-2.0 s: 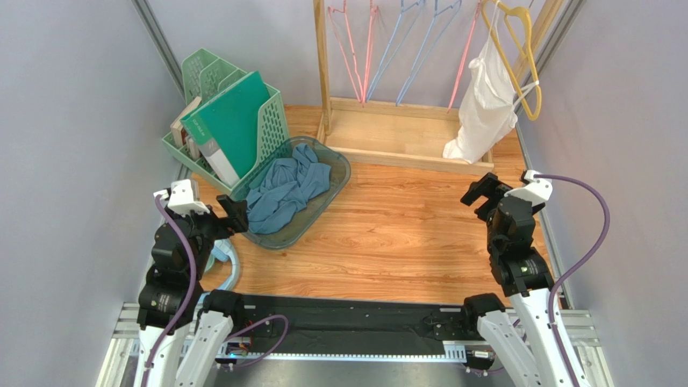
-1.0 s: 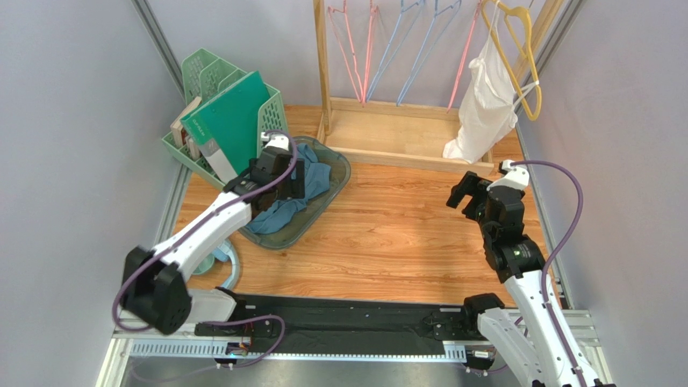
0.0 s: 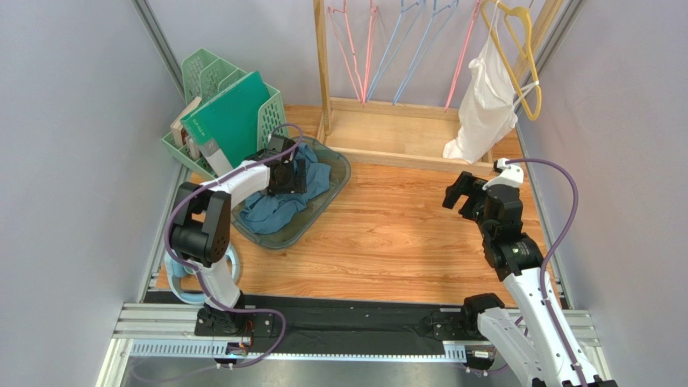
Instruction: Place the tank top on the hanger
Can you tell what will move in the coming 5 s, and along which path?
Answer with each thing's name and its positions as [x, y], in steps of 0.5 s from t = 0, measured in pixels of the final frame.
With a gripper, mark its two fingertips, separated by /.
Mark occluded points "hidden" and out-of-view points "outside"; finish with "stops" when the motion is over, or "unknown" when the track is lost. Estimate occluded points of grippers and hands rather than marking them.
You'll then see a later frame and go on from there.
blue tank top: [286, 189] [286, 189] [284, 191] [262, 181] [293, 172] [383, 205] [382, 241] stops
robot's left gripper: [274, 193]/[301, 191] [287, 194]/[287, 194] [275, 169]/[275, 169] [253, 137]/[253, 137] [308, 121]/[308, 121] [356, 177]/[364, 182] [310, 215]/[338, 227] [312, 221]/[339, 232] [299, 211]/[327, 219] [294, 215]/[322, 224] [291, 220]/[319, 229]
robot's right gripper: [448, 189]/[480, 198] [447, 188]/[479, 197] [446, 189]/[477, 198] [443, 188]/[474, 197] [442, 187]/[473, 195] [446, 191]/[478, 200] [446, 194]/[478, 203] [452, 185]/[485, 194] [465, 119]/[502, 129] [450, 68]/[485, 78] [450, 77]/[476, 82]

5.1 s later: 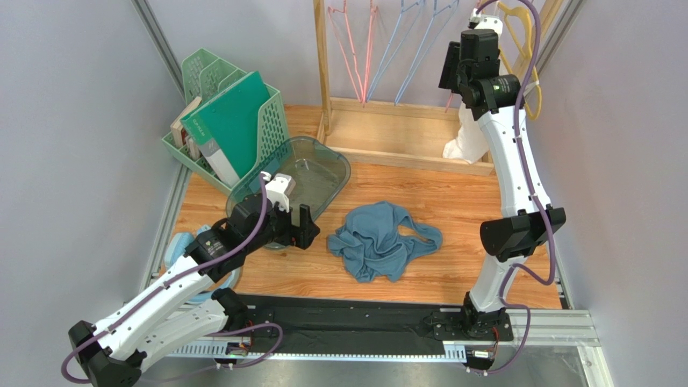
blue tank top: [382, 241] [382, 241] [382, 241] [382, 241] [382, 241] [382, 241] [384, 237] [388, 230] stops
pink wire hanger: [466, 45] [468, 45] [472, 44] [478, 59] [464, 96] [459, 142] [457, 167] [450, 178] [445, 183] [443, 188] [443, 188]
robot's left gripper: [291, 220]/[319, 229] [291, 222]/[319, 230] [291, 224]/[318, 232] [291, 225]/[318, 233] [291, 225]/[318, 234] [326, 241]/[351, 253] [351, 251]/[375, 258] [355, 212]/[378, 219] [365, 233]/[384, 251] [378, 235]/[395, 254] [384, 235]/[398, 252]
robot's right gripper: [452, 77]/[474, 81] [461, 77]/[461, 77] [469, 64]/[469, 64] [477, 86]/[477, 86] [462, 126]/[462, 126] [462, 177]/[462, 177] [458, 194]/[458, 194] [451, 207]/[451, 207] [447, 212]/[447, 212] stops

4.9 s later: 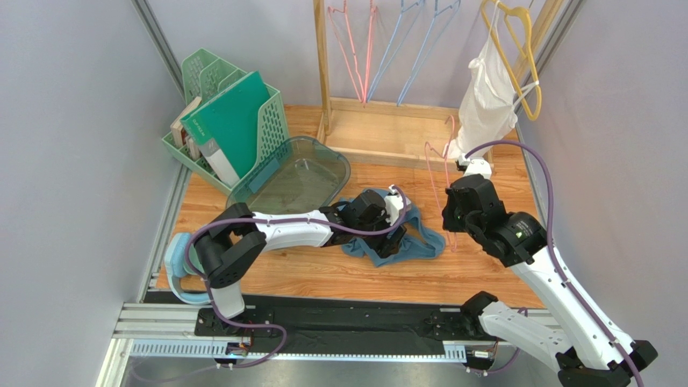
blue tank top: [388, 228] [388, 228] [388, 228] [387, 227] [381, 223] [370, 223] [366, 220] stops
pink wire hanger: [443, 188] [443, 188] [443, 189] [436, 191] [417, 195] [396, 207] [387, 218] [388, 220] [386, 216] [386, 205] [372, 215]
robot's left gripper: [384, 234]/[398, 251] [387, 236]/[399, 250] [393, 244]/[393, 244] [380, 220]/[380, 220] [334, 207]/[334, 207] [326, 192]/[326, 192] [319, 179]/[319, 179] [316, 177]/[316, 177] stops
robot's right gripper: [446, 213]/[446, 213] [446, 213]/[446, 213] [446, 214]/[446, 214] [443, 216]/[443, 216] [429, 225]/[429, 225] [419, 240]/[419, 240] [416, 250]/[416, 250] [418, 250]/[418, 250] [415, 246]/[415, 246] [419, 236]/[419, 236] [405, 246]/[405, 246]

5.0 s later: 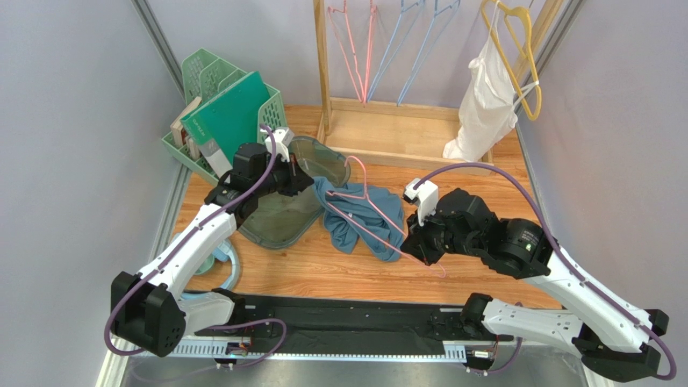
blue tank top: [362, 217] [359, 216] [346, 219] [342, 220] [343, 221] [340, 225] [338, 231] [334, 237] stops
pink wire hanger: [371, 216] [368, 208] [361, 206] [362, 204] [362, 205] [354, 213] [351, 218] [348, 224] [346, 224] [347, 217] [345, 207]
robot's left gripper: [312, 180]/[312, 180] [312, 179]/[312, 179] [319, 169]/[319, 169] [311, 179]/[325, 186] [289, 179]/[312, 194] [304, 166]/[319, 192] [319, 190]/[327, 216] [321, 212]/[322, 214] [319, 218]/[319, 218] [322, 218]/[322, 218] [321, 209]/[321, 209]
robot's right gripper: [404, 247]/[404, 247] [398, 237]/[398, 237] [390, 236]/[390, 236] [395, 236]/[395, 236] [395, 237]/[395, 237] [388, 245]/[388, 245] [387, 248]/[387, 248] [387, 243]/[387, 243] [387, 233]/[389, 231] [385, 214]/[411, 194] [409, 211]/[438, 202]

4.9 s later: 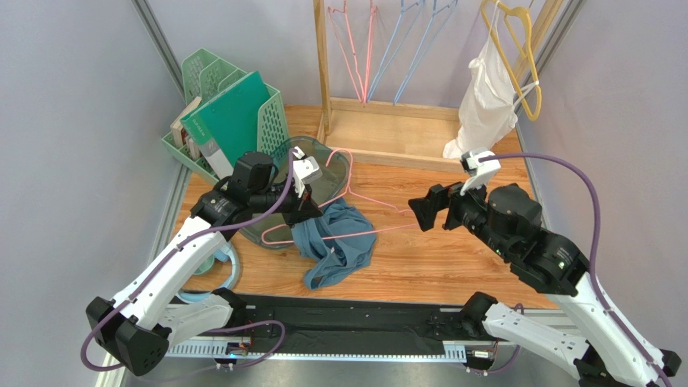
blue tank top: [333, 241] [335, 239] [334, 236] [332, 236] [331, 236] [332, 234] [342, 235] stops
pink wire hanger: [346, 212] [340, 192] [337, 187] [333, 190] [332, 190] [331, 190] [339, 193] stops
robot's left gripper: [322, 213]/[322, 213] [320, 192]/[320, 192] [317, 187]/[317, 187] [314, 189]/[314, 189] [313, 189]/[313, 189] [312, 189]/[312, 189] [324, 198]/[324, 198] stops
robot's right gripper: [410, 201]/[442, 189] [384, 242]/[406, 238] [343, 265]/[362, 263] [332, 263]/[348, 262] [337, 265]/[353, 265] [358, 253]/[358, 253] [390, 235]/[401, 236] [371, 267]/[389, 271] [366, 266]/[382, 275] [364, 266]/[375, 273] [371, 268]/[371, 268]

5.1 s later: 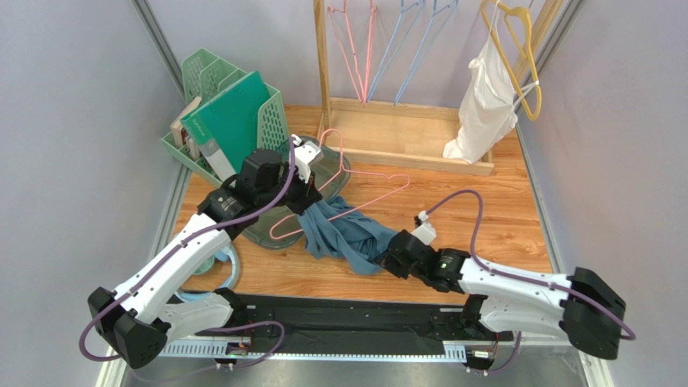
blue tank top: [346, 234] [349, 231] [355, 227] [359, 221] [359, 217] [357, 216] [354, 220] [353, 220] [352, 221] [352, 223] [356, 229]
pink wire hanger: [341, 193] [341, 195] [345, 196] [346, 197] [348, 197] [348, 198] [348, 198] [348, 198] [346, 199] [347, 201] [354, 211]
robot's left gripper: [321, 196]/[321, 196] [319, 197]/[319, 197] [322, 198]/[322, 198] [323, 198]/[323, 198] [325, 200]/[325, 200] [326, 201]/[326, 201] [326, 200]/[326, 200] [326, 200]/[326, 200] [323, 199]/[323, 199] [323, 201]/[323, 201] [330, 215]/[330, 215]
robot's right gripper: [377, 260]/[377, 260] [409, 231]/[409, 231] [428, 202]/[428, 202] [441, 186]/[441, 186] [441, 166]/[441, 166] [425, 164]/[425, 164] [394, 167]/[394, 167] [399, 183]/[399, 183] [393, 194]/[401, 195] [397, 188]/[424, 184] [394, 200]/[415, 180]

